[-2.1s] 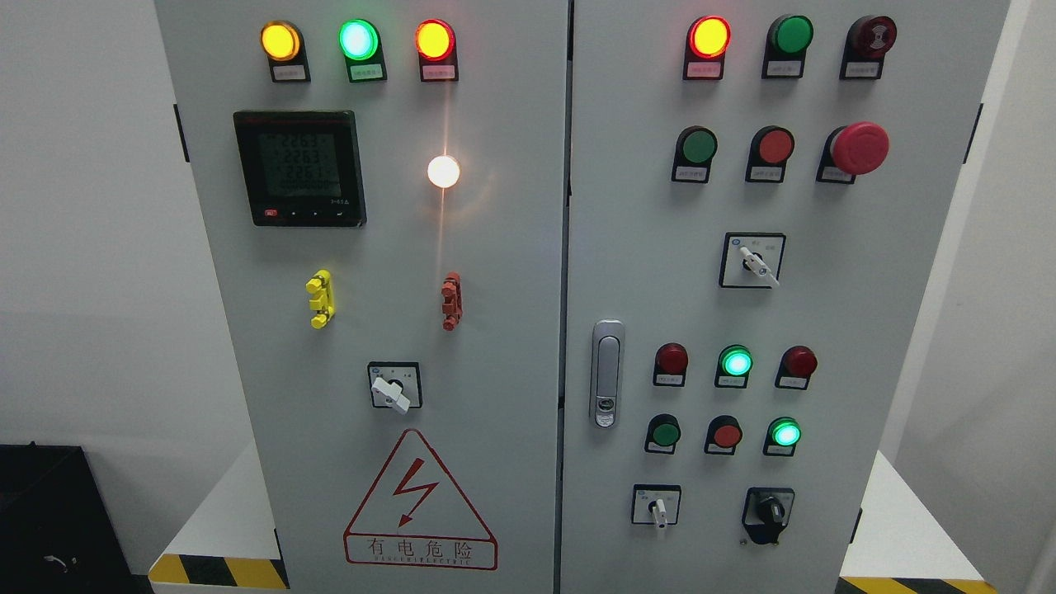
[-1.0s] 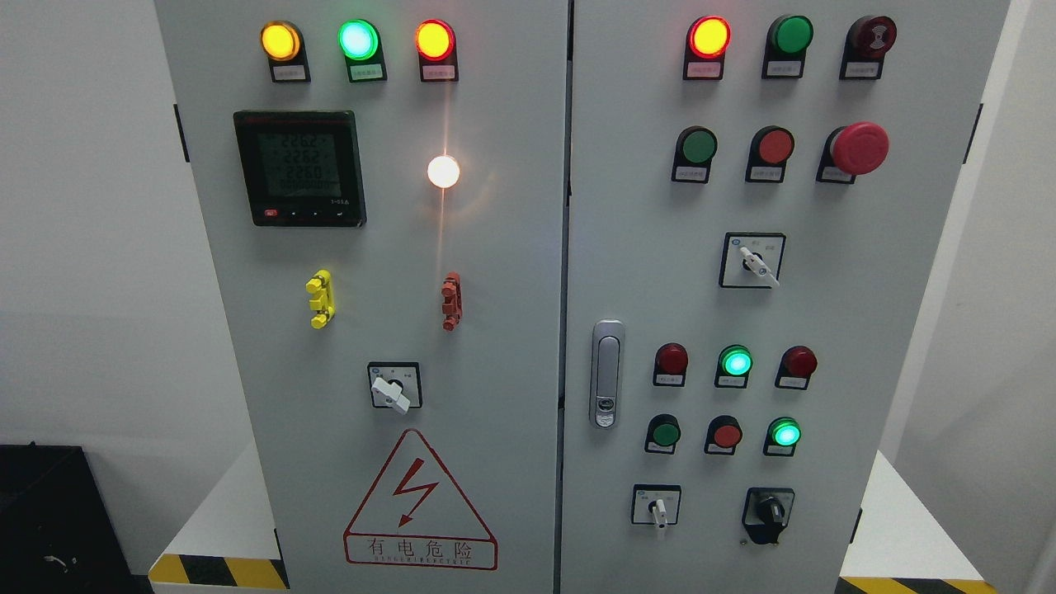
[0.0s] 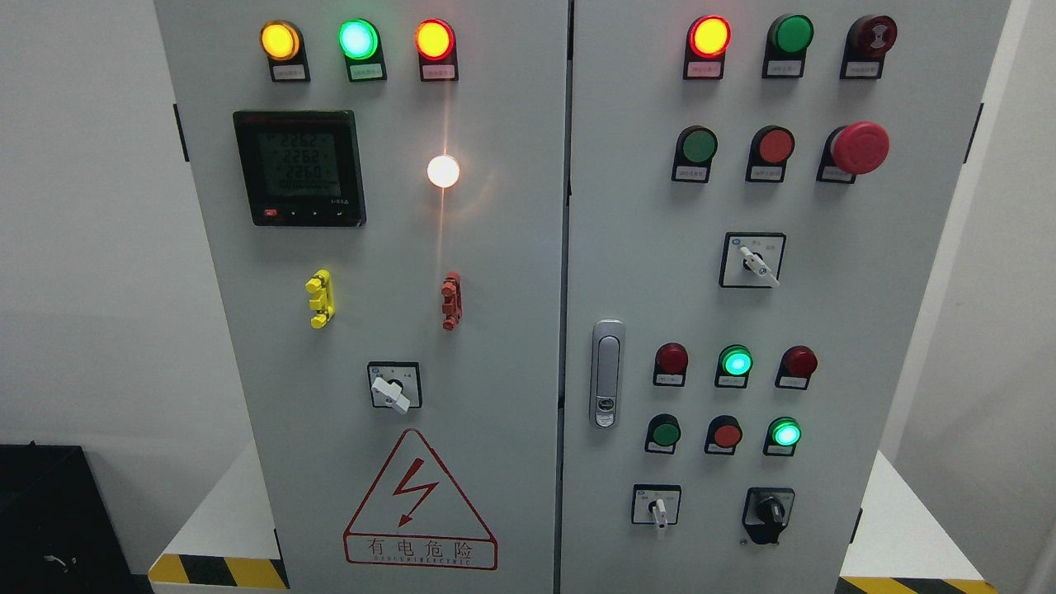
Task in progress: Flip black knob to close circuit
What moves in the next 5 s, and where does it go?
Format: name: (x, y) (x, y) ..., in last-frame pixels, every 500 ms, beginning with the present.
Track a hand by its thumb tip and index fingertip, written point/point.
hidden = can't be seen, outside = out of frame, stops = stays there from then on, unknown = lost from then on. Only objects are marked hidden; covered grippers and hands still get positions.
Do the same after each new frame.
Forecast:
grey robot hand: outside outside outside outside outside outside (726, 563)/(791, 563) (737, 544)/(802, 545) (745, 531)/(810, 535) stops

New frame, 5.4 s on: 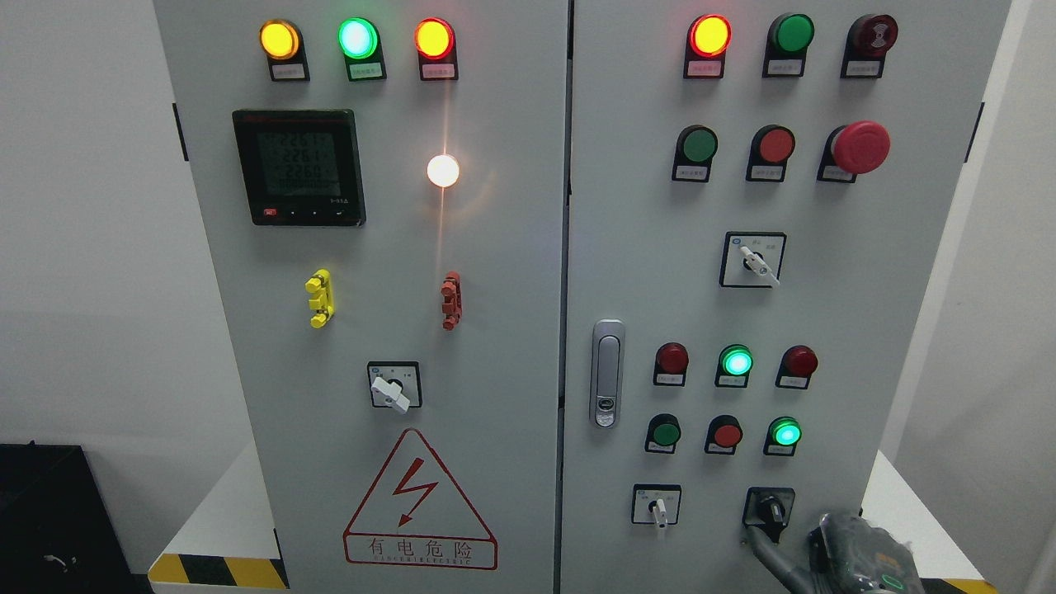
grey robot hand: (752, 530)/(818, 535) (752, 530)/(818, 535) (753, 530)/(819, 535) (757, 530)/(823, 535) (765, 532)/(830, 536) (772, 534)/(837, 537) (779, 536)/(843, 538) (778, 535)/(842, 537) (766, 530)/(833, 532) (753, 529)/(819, 532) (742, 534)/(807, 537)

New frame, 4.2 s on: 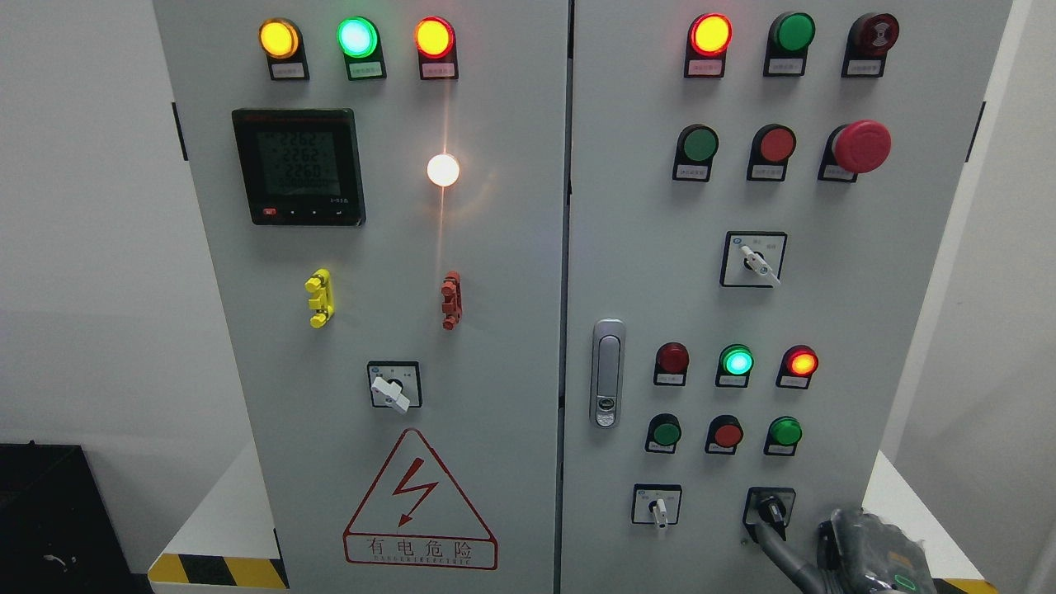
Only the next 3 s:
grey robot hand: (759, 526)/(827, 530) (748, 531)/(815, 534) (737, 536)/(803, 539) (730, 545)/(793, 546) (734, 557)/(788, 552) (751, 563)/(781, 547) (764, 568)/(776, 543)

